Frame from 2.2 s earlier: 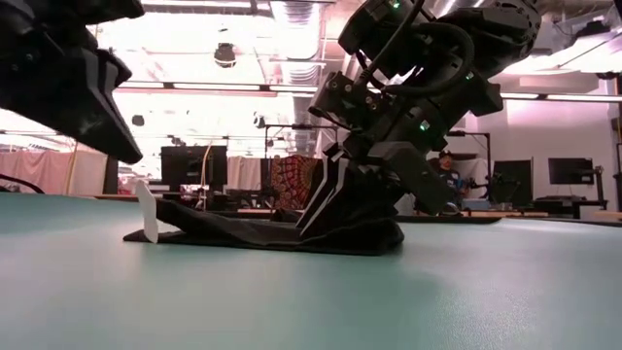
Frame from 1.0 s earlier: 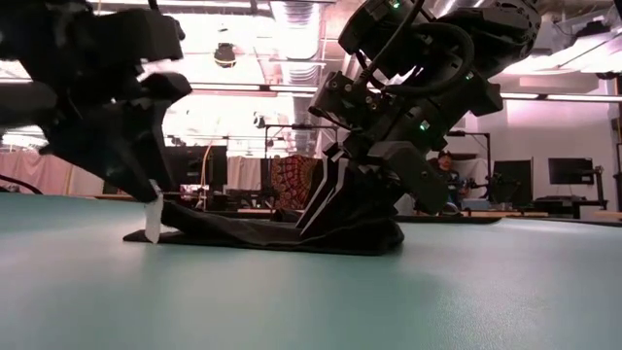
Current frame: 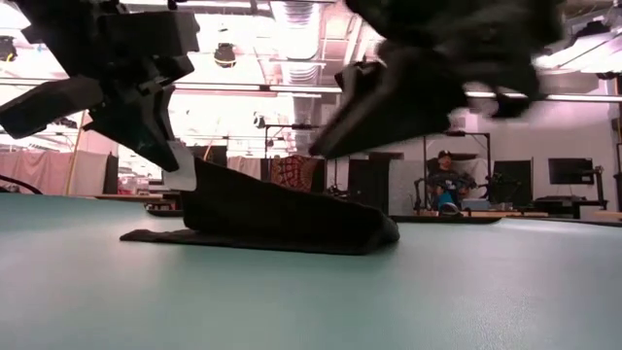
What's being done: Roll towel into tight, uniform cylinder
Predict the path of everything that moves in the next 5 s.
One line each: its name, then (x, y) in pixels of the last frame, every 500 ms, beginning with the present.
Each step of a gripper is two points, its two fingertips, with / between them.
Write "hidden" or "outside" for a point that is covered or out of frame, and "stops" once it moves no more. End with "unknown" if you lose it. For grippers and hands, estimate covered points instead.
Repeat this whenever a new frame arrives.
black towel with white tag: (272, 216) (274, 216) (276, 214) (277, 213) (276, 215) (274, 219) (270, 225) stops
robot's left gripper: (179, 168)/(179, 168) (187, 164)/(187, 164) (197, 161)/(197, 161) (199, 161)/(199, 161) (200, 161)/(200, 161) (185, 171)/(185, 171) (141, 192)/(141, 192) (144, 231)/(144, 231) (142, 207)/(142, 207) (146, 202)/(146, 202) (119, 199)/(119, 199)
robot's right gripper: (323, 169)/(308, 164) (324, 210)/(320, 207) (329, 258)/(328, 257) (325, 236)/(324, 235) (343, 259)/(342, 258) (358, 268)/(357, 267) (361, 269)/(360, 269) (363, 271)/(363, 270) (365, 273)/(364, 272) (368, 276)/(367, 275) (369, 277)/(368, 276)

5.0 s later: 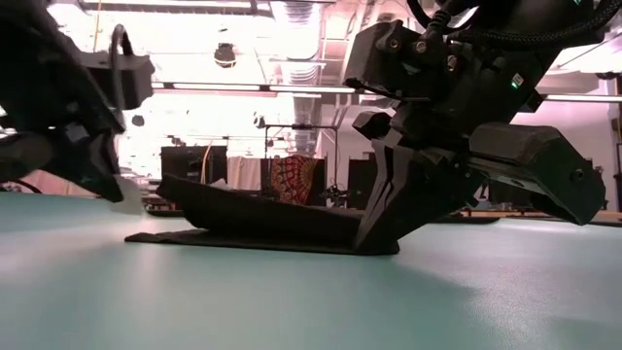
black towel with white tag: (269, 226) (269, 230) (269, 232) (269, 232) (269, 233) (269, 234) (269, 234) (269, 234) (269, 234) (276, 236) (281, 236)
robot's left gripper: (119, 199)/(119, 199) (95, 211)/(94, 212) (60, 207)/(46, 217) (175, 144)/(175, 144) (173, 207)/(173, 207) (159, 233)/(159, 233) (158, 235)/(158, 235) (158, 235)/(158, 235) (161, 233)/(161, 233) (166, 231)/(166, 231) (173, 232)/(173, 232)
robot's right gripper: (369, 277)/(368, 276) (369, 277)/(369, 276) (369, 277)/(369, 277) (368, 277)/(368, 276) (366, 277)/(365, 276) (370, 276)/(367, 273) (377, 132)/(368, 131) (380, 238)/(370, 230) (373, 222)/(366, 215) (395, 263)/(379, 252) (397, 249)/(385, 237)

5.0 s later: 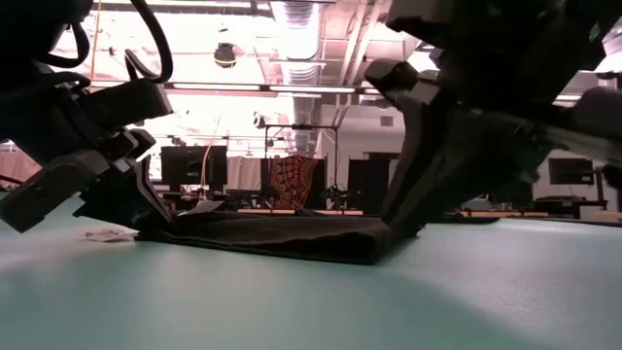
black towel with white tag: (281, 236) (281, 236) (281, 236) (281, 236) (281, 236) (281, 236) (281, 236) (281, 236) (293, 241) stops
robot's left gripper: (173, 232)/(173, 232) (170, 236)/(170, 236) (168, 238)/(168, 238) (168, 239)/(168, 239) (167, 239)/(167, 239) (165, 241)/(165, 241) (163, 242)/(163, 242) (154, 249)/(154, 249) (142, 259)/(142, 259) stops
robot's right gripper: (397, 249)/(385, 237) (377, 244)/(367, 233) (399, 283)/(385, 271) (375, 177)/(366, 171) (378, 277)/(373, 272) (367, 166)/(362, 163) (372, 260)/(369, 257) (394, 304)/(390, 300) outside (420, 143)/(413, 141) (273, 167)/(268, 159)

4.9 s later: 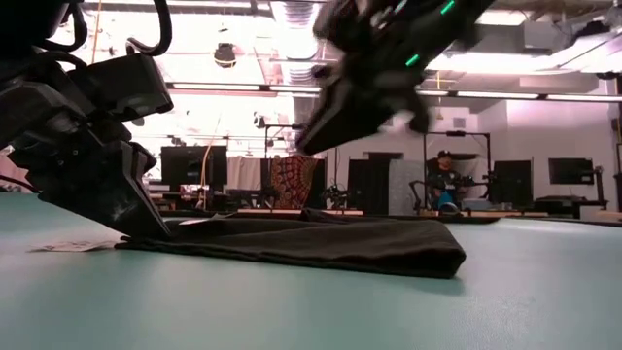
robot's right gripper: (299, 160)/(293, 154) (235, 227)/(228, 219) (234, 233)/(222, 225) (218, 224)/(206, 213) (216, 251)/(204, 240) (213, 244)/(211, 243) (211, 218)/(211, 218) (226, 199)/(221, 191) (250, 212)/(243, 206) (255, 213)/(246, 208) (256, 233)/(247, 227)

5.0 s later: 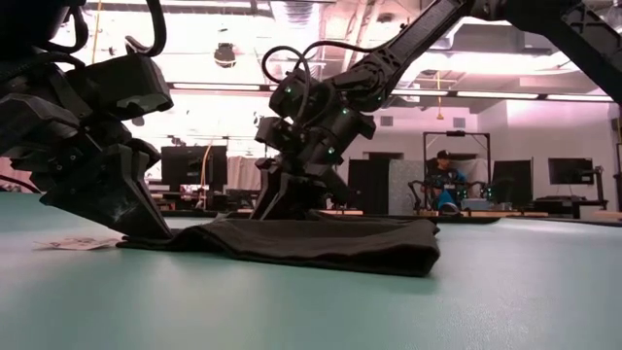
black towel with white tag: (293, 241) (292, 241) (289, 240) (289, 240) (289, 240) (289, 240) (289, 240) (289, 240) (289, 239) (309, 242) (313, 243)
robot's left gripper: (137, 263)/(137, 263) (138, 263)/(138, 263) (138, 263)/(138, 263) (135, 265)/(135, 265) (134, 265)/(134, 265) (144, 259)/(144, 259) (143, 259)/(143, 259) (145, 258)/(145, 258) (144, 258)/(144, 258) (144, 239)/(144, 239) (135, 153)/(125, 157)
robot's right gripper: (256, 233)/(247, 227) (247, 220)/(247, 219) (248, 226)/(245, 222) (282, 154)/(268, 155) (543, 139)/(486, 165) (484, 282)/(410, 245) (459, 301)/(391, 257) (413, 311)/(375, 275) (397, 291)/(395, 288) (512, 328)/(511, 327) (526, 333)/(525, 332)

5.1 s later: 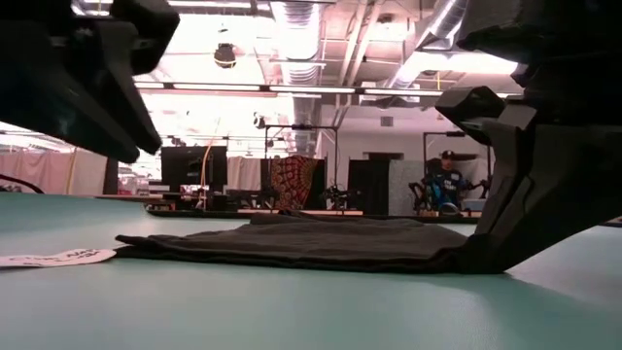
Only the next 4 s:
black towel with white tag: (313, 243) (313, 243) (316, 243) (325, 229) (338, 156) (340, 109) (332, 108) (317, 97) (320, 117)
robot's left gripper: (162, 143)/(146, 150) (175, 193)/(125, 211) (146, 277)/(106, 302) (159, 281)/(159, 281) (199, 123)/(199, 123) outside outside outside (247, 47)/(247, 47)
robot's right gripper: (527, 334)/(525, 332) (526, 335)/(523, 332) (531, 339)/(528, 336) (539, 312)/(536, 310) (468, 56)/(467, 56) outside outside outside (386, 36)/(386, 36)

